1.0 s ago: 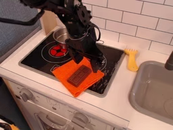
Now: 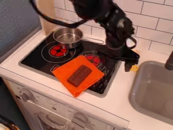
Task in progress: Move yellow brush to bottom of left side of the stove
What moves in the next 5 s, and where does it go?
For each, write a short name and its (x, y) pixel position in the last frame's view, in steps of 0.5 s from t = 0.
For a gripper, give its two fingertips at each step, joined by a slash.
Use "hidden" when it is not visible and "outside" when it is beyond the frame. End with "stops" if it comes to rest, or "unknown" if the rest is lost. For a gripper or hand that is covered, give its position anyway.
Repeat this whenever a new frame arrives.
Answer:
yellow brush: (132, 60) (134, 60) (135, 61) (138, 62) (142, 63) (142, 62) (131, 55) (117, 46) (84, 51) (47, 60) (37, 64)
black robot gripper: (105, 64)/(127, 71) (115, 62)/(136, 68) (124, 59)/(144, 64) (131, 60)/(148, 64) (136, 62)/(149, 65) (137, 62)/(147, 65) (127, 54)/(136, 57) (112, 45)/(122, 48) (78, 52)/(89, 53) (40, 62)/(52, 61) (30, 67)/(43, 67)

